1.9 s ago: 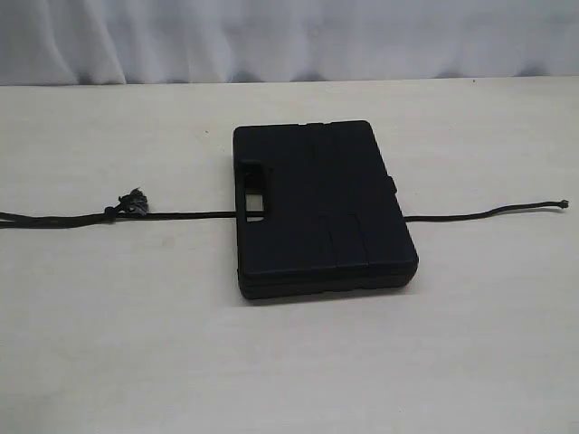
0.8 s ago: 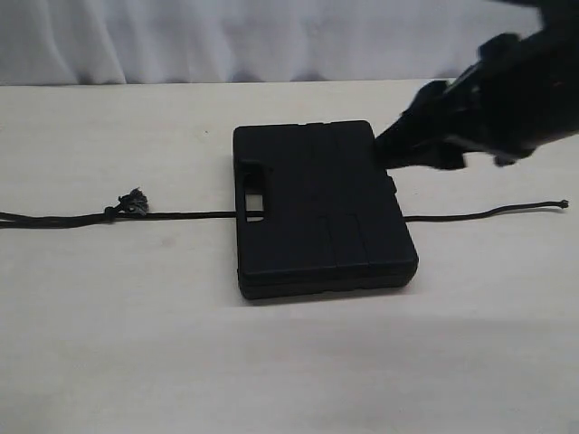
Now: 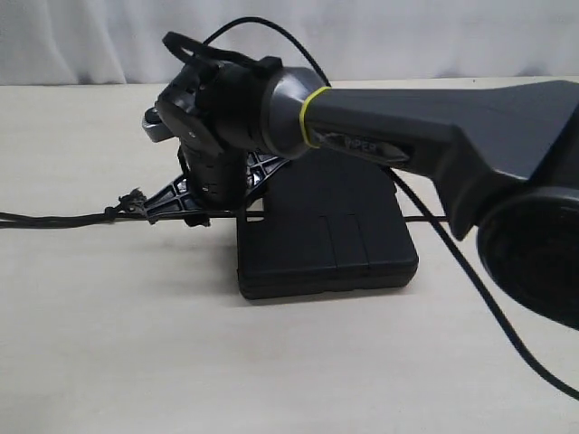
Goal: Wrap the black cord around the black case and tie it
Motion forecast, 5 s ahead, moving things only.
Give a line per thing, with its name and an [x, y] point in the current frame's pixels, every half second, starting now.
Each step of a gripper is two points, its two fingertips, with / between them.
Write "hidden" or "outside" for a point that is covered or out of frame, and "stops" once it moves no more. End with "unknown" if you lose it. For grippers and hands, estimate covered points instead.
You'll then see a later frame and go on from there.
black plastic case: [323, 210] [323, 210] [323, 210] [325, 207] [329, 203] [328, 191] [288, 227] [264, 250] stops
black cord: [258, 215] [258, 215] [258, 215] [258, 215] [258, 215] [256, 216] [243, 224] [235, 229] stops
robot's right gripper: [204, 216]/[244, 200] [212, 212]/[250, 196] [213, 221]/[250, 204] [232, 215]/[247, 207] [238, 217]/[252, 210] [261, 170]/[277, 164] [283, 114]/[291, 114] [298, 138]/[301, 138] [173, 220]/[206, 187] [164, 312]/[191, 266] [172, 307]/[197, 265]

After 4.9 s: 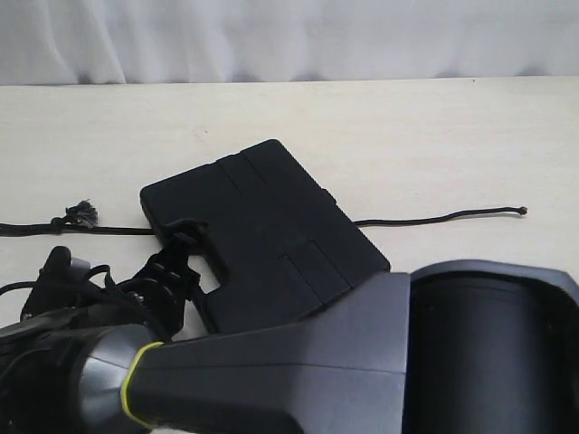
black plastic case: [264, 250] [264, 250] [260, 246] [263, 230] [296, 174] [334, 161] [360, 159] [366, 167] [360, 172] stops
robot's right gripper: [166, 315]/[190, 271] [179, 305]/[205, 265] [190, 295]/[203, 274] [188, 265]/[204, 247] [264, 128]/[286, 123] [350, 94]/[370, 93] [350, 93]/[371, 91] [358, 106]/[380, 110] [355, 109]/[378, 110] [354, 90]/[382, 91] [352, 103]/[380, 103]

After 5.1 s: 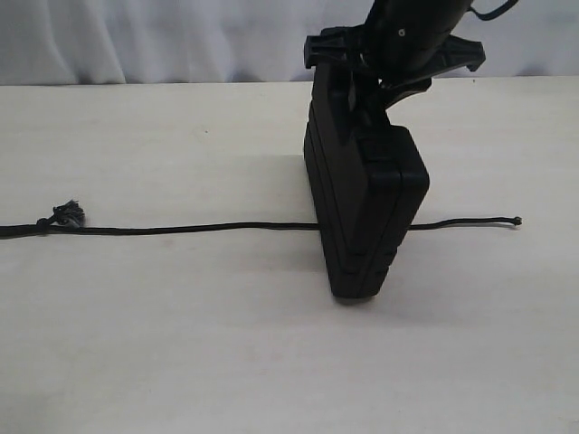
robot's left gripper: outside outside outside outside outside outside outside outside outside [89, 104]/[89, 104] [69, 207]/[69, 207]

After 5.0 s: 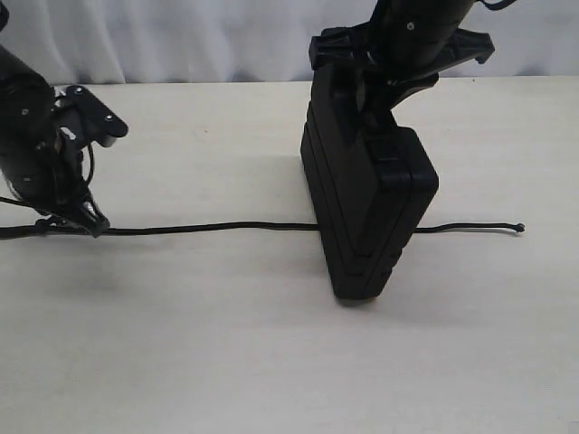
black cord: [234, 225] [234, 225] [234, 225] [241, 206] [282, 229] [291, 233] [297, 235] [297, 241] [303, 242] [312, 194] [310, 177]
robot's left gripper: [69, 207]/[69, 207] [29, 186]/[59, 215] [43, 217]/[63, 244] [128, 240]/[135, 240] [200, 226]/[225, 213] [175, 247]/[183, 268] [197, 235]/[171, 270] [207, 250]/[192, 277] [197, 261]/[194, 268] [201, 156]/[204, 163] [192, 119]/[197, 124]

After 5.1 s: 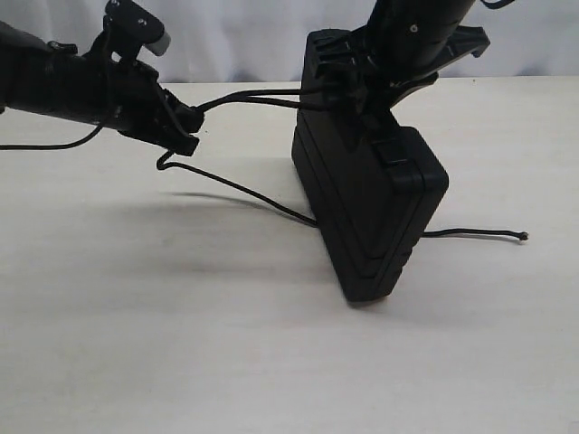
black cord: [309, 174] [332, 177] [350, 180] [360, 184] [366, 186] [368, 188] [370, 192] [372, 195] [373, 198] [375, 201] [374, 203]
robot's left gripper: [195, 117]/[200, 122] [229, 124]/[235, 130] [296, 118]/[301, 125] [323, 114]/[329, 121] [341, 126]/[346, 135] [318, 77]/[342, 118] [300, 129]/[310, 163] [324, 133]/[325, 135] [347, 131]/[348, 133] [317, 122]/[328, 171] [328, 140]/[328, 141]

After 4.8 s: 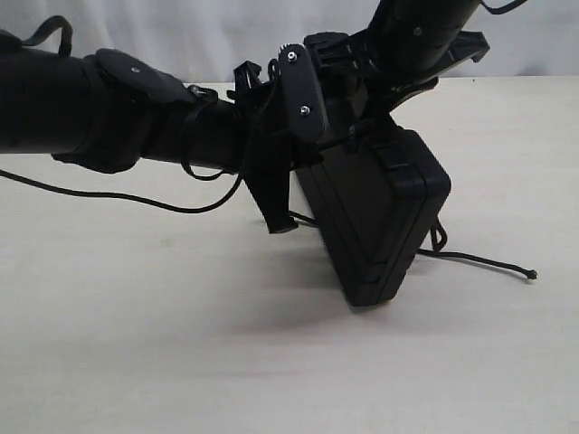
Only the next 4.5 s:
black plastic case: [368, 173] [362, 173] [345, 181] [300, 217] [301, 240] [299, 252] stops
black cord: [375, 203] [372, 204] [366, 209] [353, 227] [350, 234] [351, 242] stops
robot's left gripper: [316, 151]/[316, 154] [346, 137]/[347, 138] [209, 10]/[250, 64] outside/[159, 47] [113, 2]/[168, 51] [162, 47]/[196, 83] [210, 80]/[223, 95] outside outside outside
robot's right gripper: [354, 113]/[376, 111] [354, 114]/[376, 111] [328, 118]/[350, 118] [222, 213]/[239, 213] [206, 232]/[234, 230] [227, 185]/[270, 178] [415, 144]/[456, 147] [497, 39]/[501, 40] [507, 18]/[511, 19] [502, 17]/[506, 18]

